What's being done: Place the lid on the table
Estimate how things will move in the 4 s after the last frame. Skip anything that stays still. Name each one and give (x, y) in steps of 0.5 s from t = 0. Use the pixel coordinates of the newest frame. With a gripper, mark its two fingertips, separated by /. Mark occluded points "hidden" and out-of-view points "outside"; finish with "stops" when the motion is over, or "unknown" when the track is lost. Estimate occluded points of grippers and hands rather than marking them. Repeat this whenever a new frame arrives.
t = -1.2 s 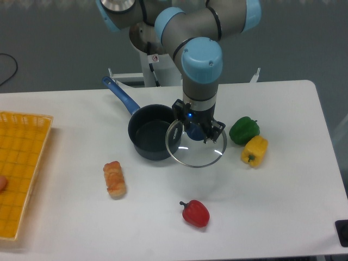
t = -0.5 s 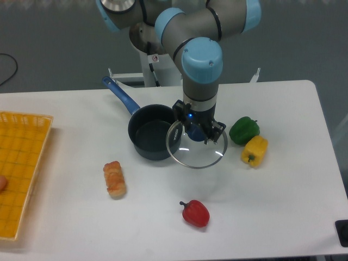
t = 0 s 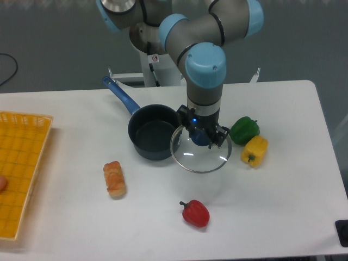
glass lid with blue knob: (201, 148) (208, 154) (216, 158) (219, 161) (215, 164) (211, 167) (209, 168) (207, 169) (206, 170)
gripper: (209, 146)/(193, 137) (218, 152)/(201, 143) (224, 157)/(208, 148) (230, 159)/(214, 150) (223, 163)/(208, 154) (219, 165)/(204, 156) (216, 166)/(202, 157) (214, 167)/(200, 158) (213, 168)/(199, 159)

